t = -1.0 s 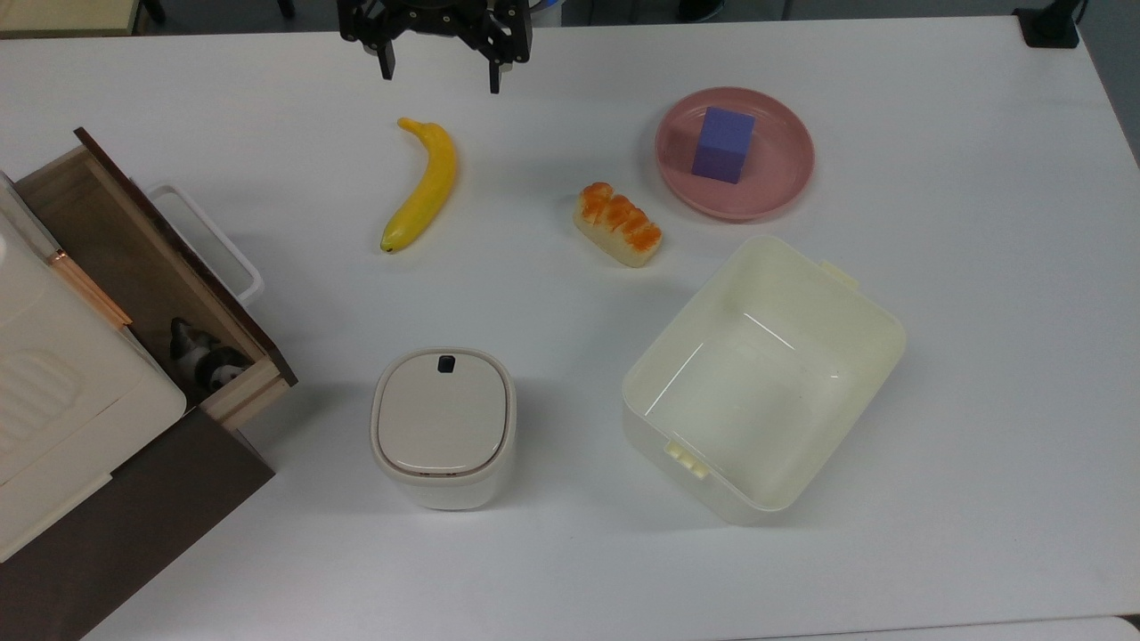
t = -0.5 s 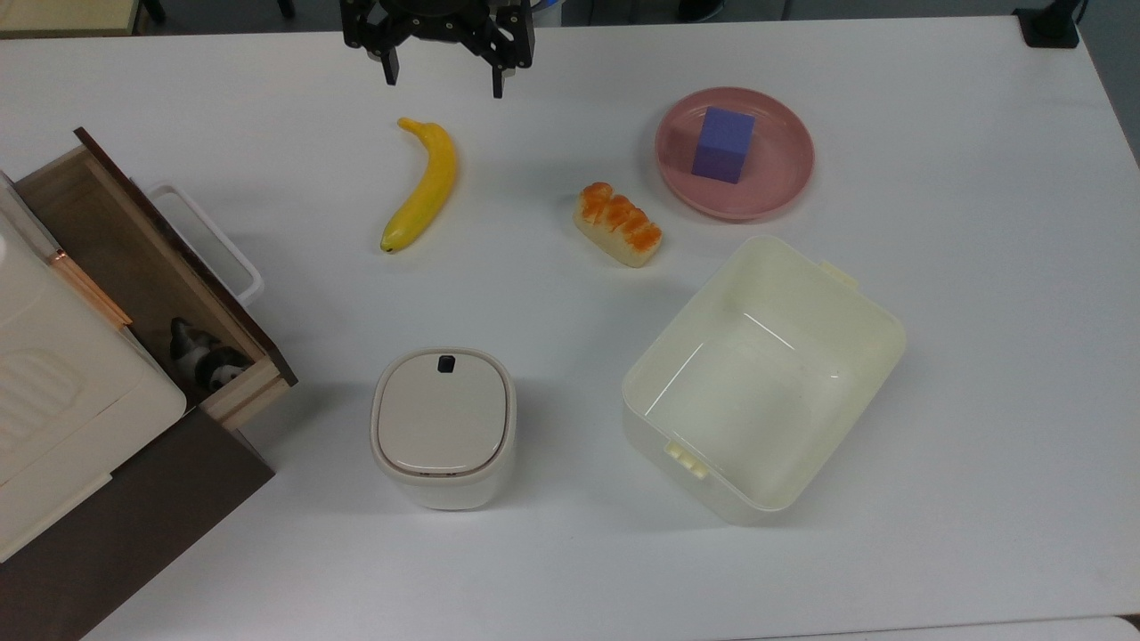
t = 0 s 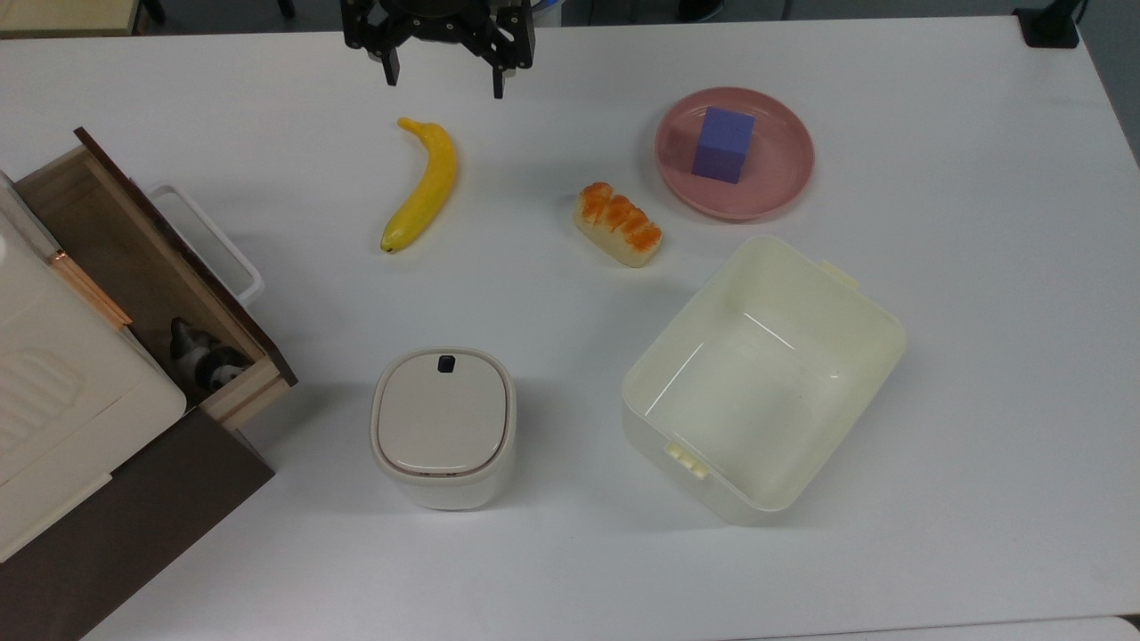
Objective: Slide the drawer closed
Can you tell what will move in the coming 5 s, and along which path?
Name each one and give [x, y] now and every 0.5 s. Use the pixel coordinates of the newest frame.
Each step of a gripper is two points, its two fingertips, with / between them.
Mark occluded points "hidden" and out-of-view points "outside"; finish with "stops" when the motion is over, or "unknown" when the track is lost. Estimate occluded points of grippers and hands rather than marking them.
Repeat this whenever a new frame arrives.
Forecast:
wooden drawer with white handle: [153, 281] [153, 281] [153, 281] [153, 281] [153, 281] [153, 281] [133, 295] [87, 324] stops
grey and white toy animal: [207, 358] [207, 358] [207, 358] [207, 358] [207, 358] [207, 358] [186, 370] hidden hidden hidden hidden
gripper: [399, 78]/[496, 89] [405, 81]/[497, 90] [443, 94]/[463, 95] [432, 98]/[433, 98] [362, 157]/[363, 157] [310, 232]/[311, 232] [228, 259]/[228, 259] [160, 287]/[161, 287] [164, 289]/[165, 289] [314, 273]/[322, 276] [401, 153]/[453, 162]

